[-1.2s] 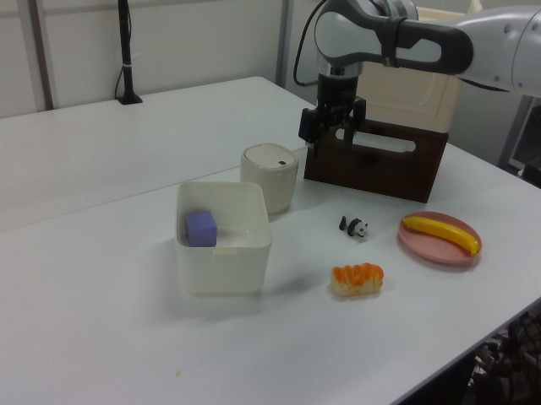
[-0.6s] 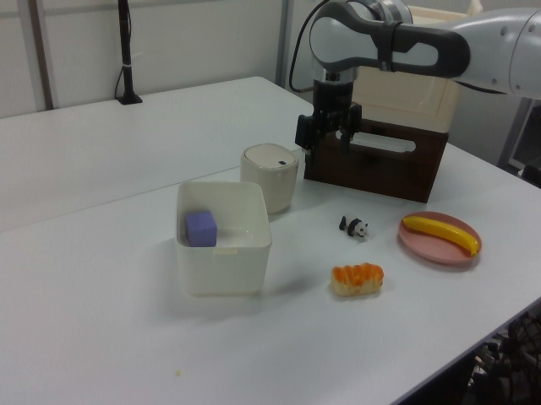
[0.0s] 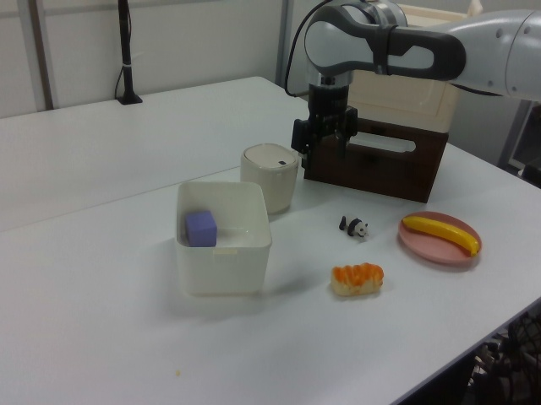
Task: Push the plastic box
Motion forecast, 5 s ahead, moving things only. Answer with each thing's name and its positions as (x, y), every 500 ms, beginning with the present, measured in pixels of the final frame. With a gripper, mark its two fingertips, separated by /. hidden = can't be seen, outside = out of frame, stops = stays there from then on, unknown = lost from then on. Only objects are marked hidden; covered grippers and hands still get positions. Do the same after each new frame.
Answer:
white plastic box: (223, 237) (223, 237) (223, 237) (223, 237) (223, 237) (223, 236) (218, 236) (203, 242) (188, 247) stops
purple cube: (201, 230) (201, 230) (201, 230) (201, 230) (201, 230) (200, 229) (195, 229) (181, 234) (169, 239) stops
gripper: (339, 157)/(307, 168) (339, 158)/(307, 169) (340, 158)/(308, 169) (339, 160)/(307, 171) (317, 176)/(299, 191) (281, 193)/(277, 213) (266, 206)/(265, 228) (248, 212)/(247, 236) (237, 212)/(230, 235) (269, 170)/(257, 190) (328, 145)/(307, 158)

